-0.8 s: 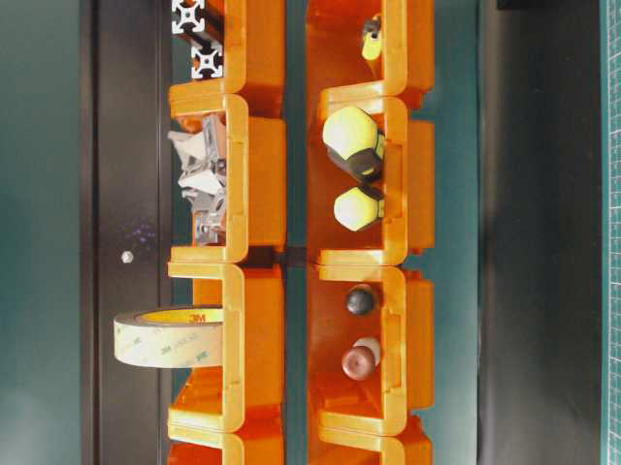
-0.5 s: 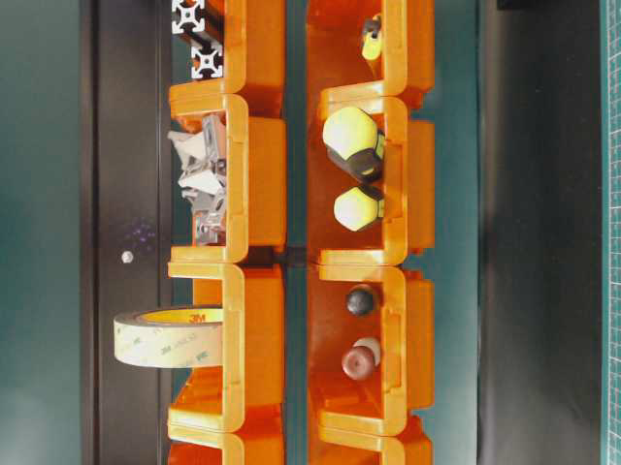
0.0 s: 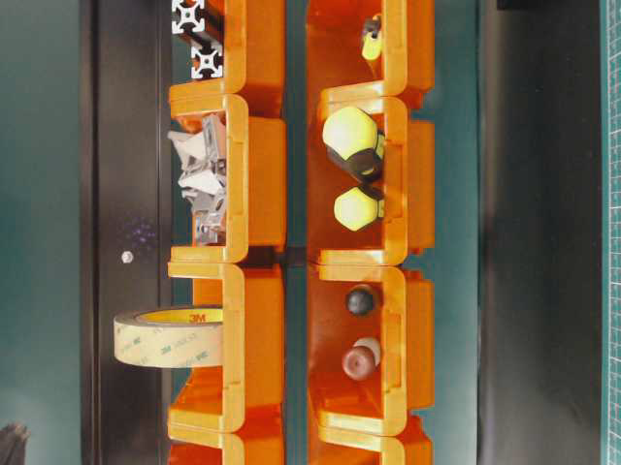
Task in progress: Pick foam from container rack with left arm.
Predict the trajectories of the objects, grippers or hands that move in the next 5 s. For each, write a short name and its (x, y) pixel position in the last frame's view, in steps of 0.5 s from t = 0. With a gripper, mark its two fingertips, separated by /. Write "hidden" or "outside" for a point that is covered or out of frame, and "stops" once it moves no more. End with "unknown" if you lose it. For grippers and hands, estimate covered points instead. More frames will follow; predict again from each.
roll of 3M foam tape: (190, 336) (190, 336) (190, 336) (190, 336) (188, 332) (115, 329) (70, 326) (155, 339) (346, 336) (480, 338) hidden
black robot gripper: (17, 425)/(24, 431) (52, 360)/(60, 366) (46, 353)/(123, 401) (100, 316)/(168, 367) (95, 284)/(154, 338) (63, 303)/(98, 342) (44, 315)/(63, 344) (146, 325)/(126, 373) (341, 325)/(336, 353) (481, 329)/(489, 344) (469, 334)/(482, 346)

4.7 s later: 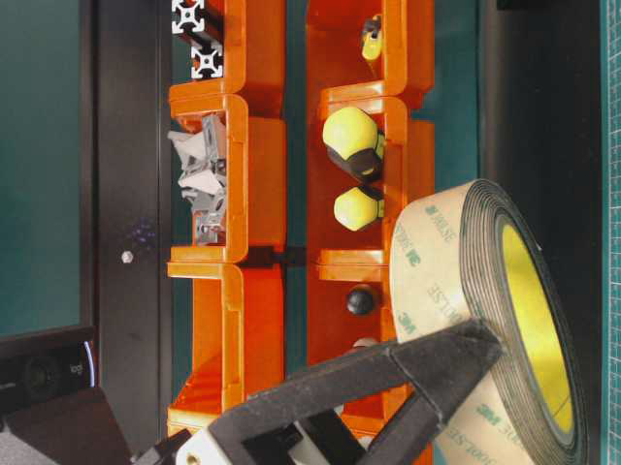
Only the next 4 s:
black robot gripper: (490, 331)/(501, 346) (455, 335)/(469, 345) (421, 339)/(438, 345) (400, 341)/(419, 345) outside outside outside outside outside

